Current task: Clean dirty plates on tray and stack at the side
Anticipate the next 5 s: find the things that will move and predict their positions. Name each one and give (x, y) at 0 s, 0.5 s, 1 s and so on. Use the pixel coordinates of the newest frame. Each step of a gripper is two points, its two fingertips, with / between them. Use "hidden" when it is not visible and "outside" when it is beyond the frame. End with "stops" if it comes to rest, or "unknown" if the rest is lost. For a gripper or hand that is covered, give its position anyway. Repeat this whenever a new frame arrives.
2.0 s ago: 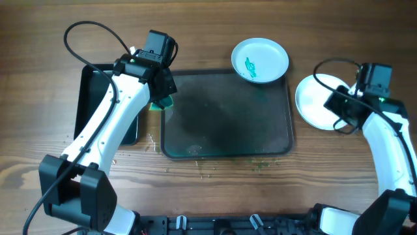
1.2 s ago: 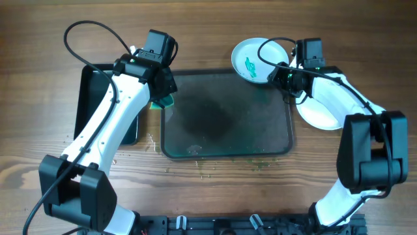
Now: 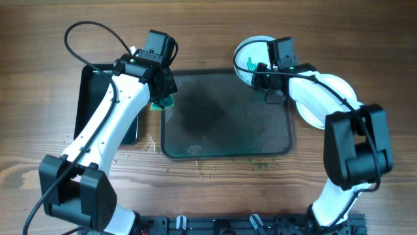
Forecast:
white plate with green smear: (261, 61) (241, 91) (234, 104) (229, 107) (216, 107) (203, 106) (198, 107) (197, 104) (197, 104) (199, 104) (197, 108)
green and yellow sponge: (162, 101) (162, 101) (163, 99) (169, 100) (184, 105) (199, 111) (197, 112) (192, 112) (193, 113) (207, 104) (190, 108)
robot's left gripper: (157, 90)/(157, 90) (157, 90)/(157, 90) (158, 88)/(158, 88) (163, 90)/(163, 90) (185, 108)/(185, 108) (208, 110)/(208, 110) (205, 111)/(205, 111) (186, 111)/(186, 111) (199, 111)/(199, 111) (209, 112)/(209, 112) (174, 105)/(174, 105)
robot's right gripper: (255, 78)/(263, 81) (223, 115)/(232, 116) (257, 100)/(266, 100) (254, 108)/(254, 108) (225, 108)/(225, 108) (227, 106)/(227, 106) (225, 107)/(225, 107) (224, 107)/(224, 107) (225, 106)/(225, 106) (225, 107)/(225, 107) (222, 108)/(222, 108)

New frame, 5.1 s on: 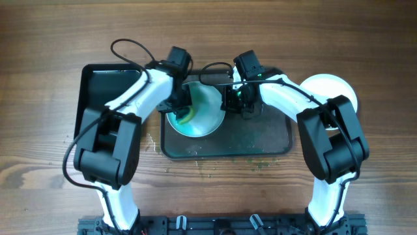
white plate with green smear: (196, 110) (201, 103) (216, 96) (229, 91) (231, 92) (320, 98) (329, 101) stops
green and yellow sponge: (184, 110) (200, 109) (183, 101) (169, 94) (169, 94) (170, 94) (161, 98) (121, 107) (110, 106) stops
robot's left gripper: (178, 110)/(178, 110) (186, 107)/(186, 107) (167, 86)/(167, 86) (166, 85)/(166, 85) (166, 86)/(166, 86) (167, 86)/(167, 86) (165, 88)/(165, 88) (110, 101)/(111, 101) (79, 89)/(112, 79) stops
robot's right gripper: (222, 108)/(223, 108) (224, 107)/(224, 107) (227, 107)/(227, 108) (261, 83)/(261, 83) (257, 90)/(257, 90) (367, 113)/(367, 114) (331, 103)/(345, 112) (286, 87)/(305, 92) (300, 86)/(336, 91) (318, 94)/(361, 91) (288, 124)/(321, 118)

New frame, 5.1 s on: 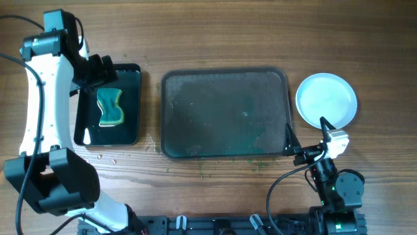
robot's left gripper: (79, 90)/(112, 79) (71, 85)/(106, 73) (83, 98)/(120, 91) (102, 126)/(137, 124) stops

